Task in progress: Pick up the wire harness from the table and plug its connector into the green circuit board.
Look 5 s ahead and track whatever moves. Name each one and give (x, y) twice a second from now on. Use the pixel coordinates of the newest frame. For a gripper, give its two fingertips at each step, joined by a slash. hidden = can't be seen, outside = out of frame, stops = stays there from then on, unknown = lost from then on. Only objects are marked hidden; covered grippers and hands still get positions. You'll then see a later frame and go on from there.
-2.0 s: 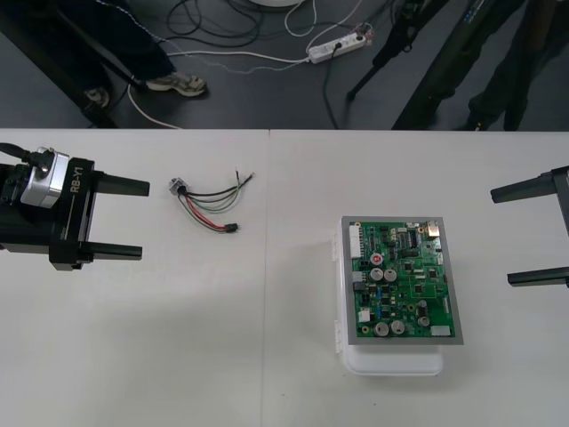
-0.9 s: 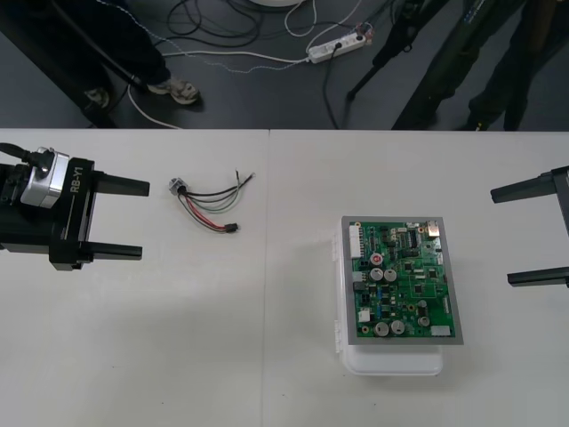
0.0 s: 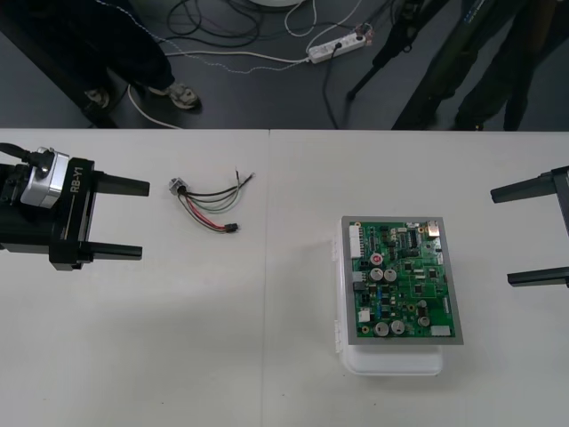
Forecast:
robot's left gripper: (138, 253)/(146, 198) (137, 253)/(145, 198) (136, 262)/(144, 208) (132, 264)/(141, 210) (120, 236)/(126, 186) (117, 225)/(126, 177) (111, 210)/(127, 166) (111, 210)/(137, 174) (119, 211)/(150, 181) (125, 202)/(151, 173) (136, 198)/(159, 168)
robot's right gripper: (506, 271)/(491, 198) (499, 283)/(484, 212) (491, 297)/(474, 226) (488, 299)/(467, 222) (454, 295)/(439, 219) (422, 266)/(416, 191) (410, 257)/(407, 183) (403, 243)/(400, 170) (410, 225)/(405, 154) (415, 224)/(415, 151) (420, 223)/(416, 154)

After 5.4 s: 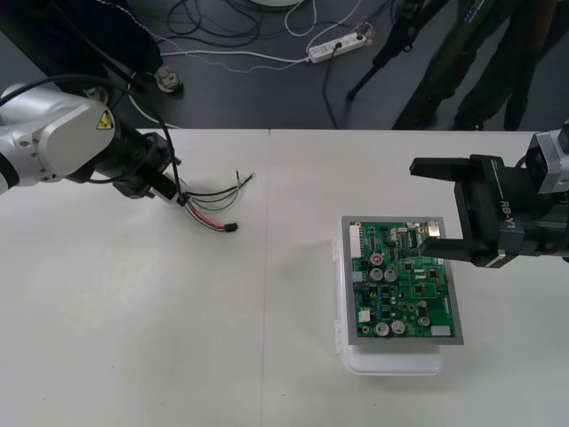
wire harness: (210, 201) (210, 201) (210, 201) (210, 201) (210, 201) (211, 198) (213, 197) (212, 201) (210, 204) (204, 197) (193, 195)
robot's left gripper: (150, 195)/(172, 168) (161, 197)/(183, 172) (165, 203)/(188, 179) (164, 205)/(186, 181) (166, 202)/(185, 183) (172, 196)/(183, 186) (173, 195)/(183, 184) (177, 198)/(187, 187) (170, 205)/(182, 194) (163, 203)/(174, 189) (155, 200)/(165, 185)
robot's right gripper: (420, 237)/(411, 166) (433, 244)/(421, 173) (439, 248)/(427, 177) (445, 252)/(431, 180) (445, 253)/(431, 182) (449, 256)/(435, 183) (451, 257)/(437, 184) stops

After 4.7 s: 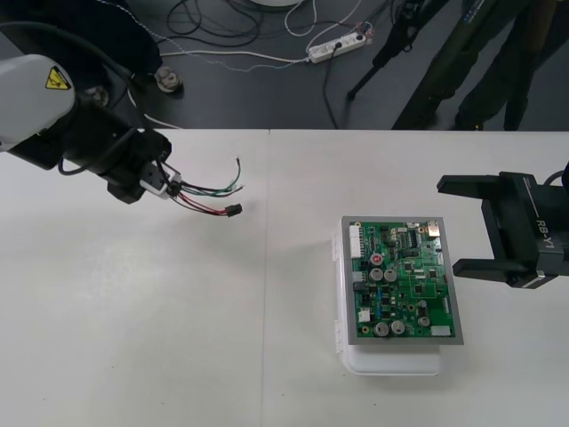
wire harness: (201, 191) (188, 197) (179, 221) (180, 234) (204, 240) (232, 236) (274, 267) (316, 299) (351, 325) (358, 330) (363, 325)
robot's left gripper: (161, 197)/(172, 182) (148, 210)/(158, 193) (135, 237)/(145, 219) (139, 262)/(147, 242) (166, 276)/(171, 254) (204, 288)/(207, 265) (238, 320)/(244, 295) (272, 388)/(284, 358) outside/(321, 394) outside/(326, 406) outside/(325, 405)
robot's right gripper: (454, 257)/(439, 184) (454, 257)/(439, 184) (454, 257)/(439, 184) (454, 258)/(439, 184) (454, 258)/(439, 184) (454, 258)/(439, 184) (454, 258)/(439, 185) (454, 258)/(439, 185) (454, 258)/(439, 185) (459, 258)/(442, 184) (468, 266)/(440, 194)

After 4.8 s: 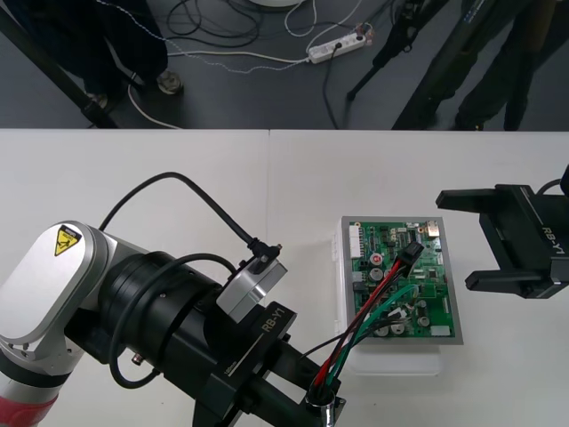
wire harness: (362, 333) (364, 312) (372, 302) (383, 298) (394, 293) (397, 292) (395, 292) (394, 292) (394, 291) (394, 290) (393, 285)
robot's left gripper: outside/(325, 406) outside/(327, 397) (348, 390)/(357, 366) (362, 384)/(370, 360) (360, 385)/(369, 360) (360, 385)/(369, 360) (357, 387)/(365, 363) stops
robot's right gripper: (467, 271)/(439, 200) (464, 251)/(433, 182) (437, 266)/(395, 199) (433, 269)/(382, 201) (456, 252)/(393, 182) (470, 252)/(395, 181) (479, 248)/(398, 178) (485, 242)/(399, 178) (470, 229)/(411, 186) (443, 209)/(434, 203) (443, 209)/(434, 202)

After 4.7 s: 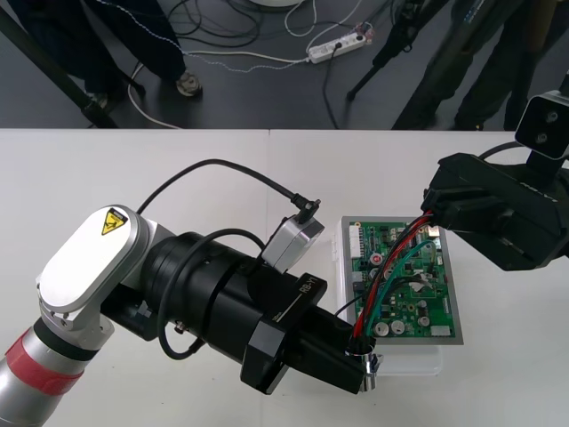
wire harness: (394, 290) (392, 281) (389, 273) (386, 263) (384, 248) (394, 235) (390, 252) (376, 255) (364, 255) (357, 249) (350, 244)
robot's left gripper: (354, 387)/(363, 363) (352, 391)/(365, 360) (351, 397)/(374, 331) (355, 370)/(370, 310) (327, 332)/(340, 276) (283, 301)/(294, 249) (263, 274)/(271, 215) (274, 254)/(283, 187) (285, 255)/(294, 177) (304, 268)/(314, 186) (311, 275)/(322, 192)
robot's right gripper: (443, 209)/(434, 202) (443, 209)/(434, 202) (443, 208)/(434, 202) (443, 208)/(433, 201) (452, 196)/(443, 189) (456, 189)/(448, 181) (451, 221)/(444, 212) (414, 241)/(410, 231) (392, 221)/(390, 211) (367, 208)/(366, 198) (367, 212)/(366, 202)

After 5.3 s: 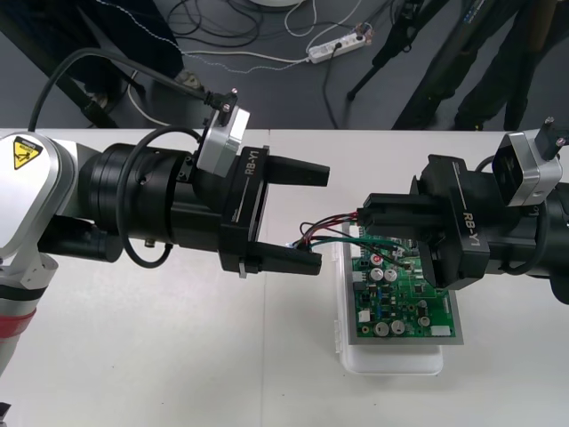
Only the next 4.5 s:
wire harness: (346, 240) (341, 239) (336, 238) (336, 236) (336, 235) (335, 235) (333, 239) (333, 239) (333, 239) (328, 234)
robot's left gripper: (314, 267)/(323, 190) (320, 266)/(331, 187) (326, 272)/(336, 189) (328, 274)/(338, 191) (333, 272)/(341, 188) (336, 244)/(339, 211) (338, 224)/(338, 223) (338, 224)/(338, 223) (338, 224)/(338, 223) (333, 221)/(333, 220)
robot's right gripper: (367, 214)/(366, 205) (360, 210)/(360, 200) (360, 213)/(360, 203) (361, 214)/(360, 204) (361, 214)/(361, 204) (362, 213)/(361, 203) (363, 214)/(362, 204) (363, 221)/(361, 197) (366, 259)/(360, 167) (378, 266)/(369, 176)

